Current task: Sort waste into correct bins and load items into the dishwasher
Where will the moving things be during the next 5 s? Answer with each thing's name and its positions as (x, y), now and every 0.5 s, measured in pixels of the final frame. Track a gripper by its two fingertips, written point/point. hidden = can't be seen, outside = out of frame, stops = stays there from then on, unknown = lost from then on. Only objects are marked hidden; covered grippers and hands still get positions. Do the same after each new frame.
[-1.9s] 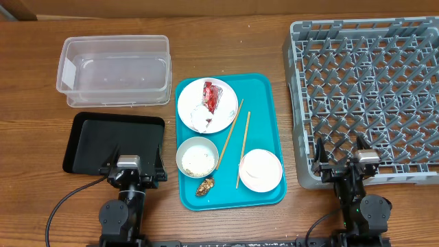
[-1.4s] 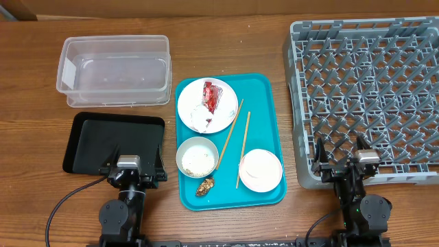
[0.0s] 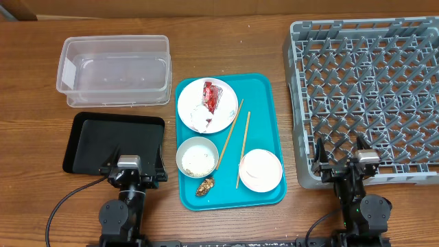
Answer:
red foil wrapper: (212, 97) (212, 97) (212, 97) (212, 97) (212, 97) (212, 97) (213, 98) (206, 82) (192, 56) (157, 67) (150, 71)
crumpled white napkin: (201, 118) (201, 118) (201, 118) (201, 118) (201, 118) (201, 118) hidden hidden hidden (123, 83) (123, 83)
robot's left gripper: (121, 145)/(158, 146) (126, 146)/(162, 148) (127, 128)/(164, 130) (131, 126)/(168, 125) (145, 102)/(179, 102) (190, 97)/(219, 103) (197, 113)/(210, 116) (200, 114)/(200, 114) (186, 76)/(186, 76) (123, 64)/(140, 62) (174, 67)/(196, 68)
robot's right gripper: (320, 139)/(357, 137) (323, 136)/(357, 138) (326, 132)/(359, 135) (321, 128)/(355, 141) (324, 134)/(360, 148) stops

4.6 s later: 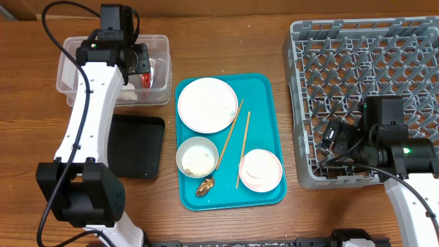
small white tissue scrap: (226, 112) (226, 112) (226, 112) hidden hidden hidden hidden (133, 82) stops
robot's left gripper: (124, 64)/(143, 62) (191, 70)/(214, 73) (225, 108)/(243, 114) (220, 111)/(220, 111) (157, 58)/(157, 58) (122, 61)/(144, 60) (179, 104)/(204, 107) (209, 148)/(229, 152) (217, 167)/(219, 167) (215, 164)/(217, 164) (215, 164)/(216, 164)

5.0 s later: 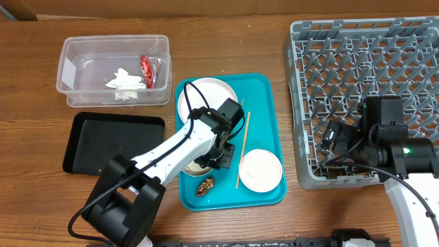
grey bowl: (197, 155) (194, 147) (174, 136) (138, 131) (130, 129) (133, 124) (128, 123) (126, 121) (125, 117) (130, 120) (148, 128)
white rice: (198, 159) (194, 151) (174, 141) (137, 137) (126, 140) (123, 147) stops
robot's left gripper: (215, 164)/(216, 164) (214, 156)/(214, 156) (192, 138)/(192, 138) (152, 125)/(152, 125) (137, 124)/(137, 124) (130, 121)/(130, 121) (123, 120)/(123, 120) (122, 121)/(122, 121) (119, 114)/(119, 114) (119, 116)/(119, 115) (145, 125)/(145, 125)

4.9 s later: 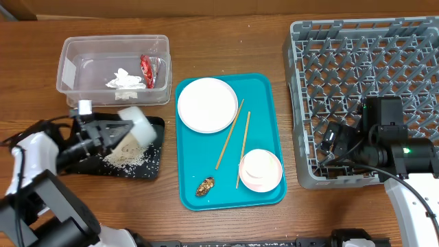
grey bowl: (137, 126) (189, 137) (195, 145) (193, 144) (196, 149) stops
robot's left gripper: (134, 123)/(134, 123) (196, 139)/(196, 139) (213, 153)/(214, 153) (210, 151)/(210, 151) (200, 150)/(220, 157) (203, 170)/(222, 178) (196, 185)/(214, 192) (203, 191)/(206, 192) (208, 181)/(210, 182) (203, 149)/(205, 149) (136, 133)/(137, 132)

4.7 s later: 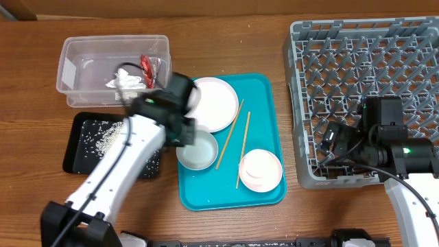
white cup: (259, 165) (259, 165) (259, 165) (259, 165) (259, 165) (259, 165) (259, 165) (259, 165) (258, 151) (257, 137) (255, 122)
robot's left gripper: (178, 138)/(180, 138) (114, 130)/(115, 130) (98, 139)/(99, 139) (96, 140)/(98, 139) (101, 151)/(104, 148) (99, 159)/(110, 150) (92, 132)/(109, 119) (176, 117)/(196, 117) (235, 142)/(252, 153) (245, 157)/(246, 157) (243, 116)/(244, 116)

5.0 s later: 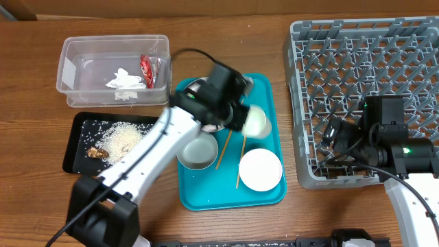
white cup: (255, 122) (260, 111) (264, 99) (266, 98) (265, 97) (274, 97) (290, 100) (383, 86) (429, 110) (427, 128) (421, 131)
robot's left gripper: (243, 116)/(244, 116) (247, 84)/(247, 84) (254, 92)/(254, 92) (259, 96)/(259, 96) (259, 96)/(259, 96) (258, 95)/(260, 95) (209, 105)/(222, 101) (157, 100)/(180, 99) (154, 102)/(178, 100) stops
robot's right gripper: (326, 131)/(362, 145) (283, 95)/(304, 92) (276, 107)/(285, 94) (263, 114)/(269, 101) (263, 110)/(267, 99) (263, 109)/(268, 100) (287, 112)/(303, 113) (388, 80)/(408, 94) (428, 110)/outside (423, 122)/(438, 140) (415, 126)/(433, 147)

